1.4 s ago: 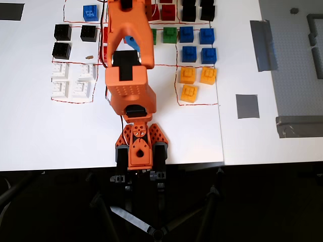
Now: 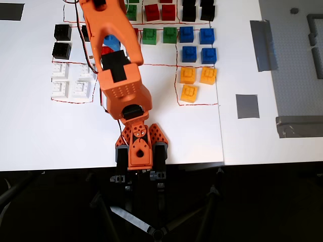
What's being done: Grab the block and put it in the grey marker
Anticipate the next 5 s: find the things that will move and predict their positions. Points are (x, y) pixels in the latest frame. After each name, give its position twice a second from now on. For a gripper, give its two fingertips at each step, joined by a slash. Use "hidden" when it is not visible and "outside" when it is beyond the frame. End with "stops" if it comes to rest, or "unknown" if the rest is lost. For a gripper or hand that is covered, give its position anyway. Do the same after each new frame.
orange and blue gripper: (118, 53)/(108, 24) (82, 49)/(66, 26) (39, 60)/(19, 42) (45, 62)/(26, 43) (55, 57)/(39, 36) (62, 58)/(49, 39) (66, 57)/(54, 41) (67, 57)/(57, 45) (67, 58)/(57, 46) (68, 59)/(58, 47) (111, 54)/(106, 42)

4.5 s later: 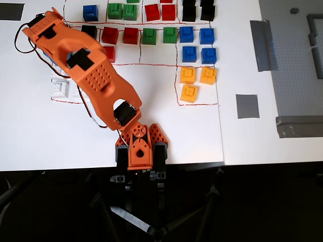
black block: hidden hidden hidden hidden (242, 81) hidden hidden hidden (253, 105) stops
orange and blue gripper: (68, 59)/(58, 47) (111, 54)/(106, 42) (153, 49)/(155, 36) (196, 53)/(203, 41) (230, 79)/(242, 71) (242, 100)/(256, 95) (245, 105)/(259, 101) (246, 108)/(262, 103) (249, 106)/(278, 98) (212, 73)/(233, 52) (164, 51)/(170, 23)

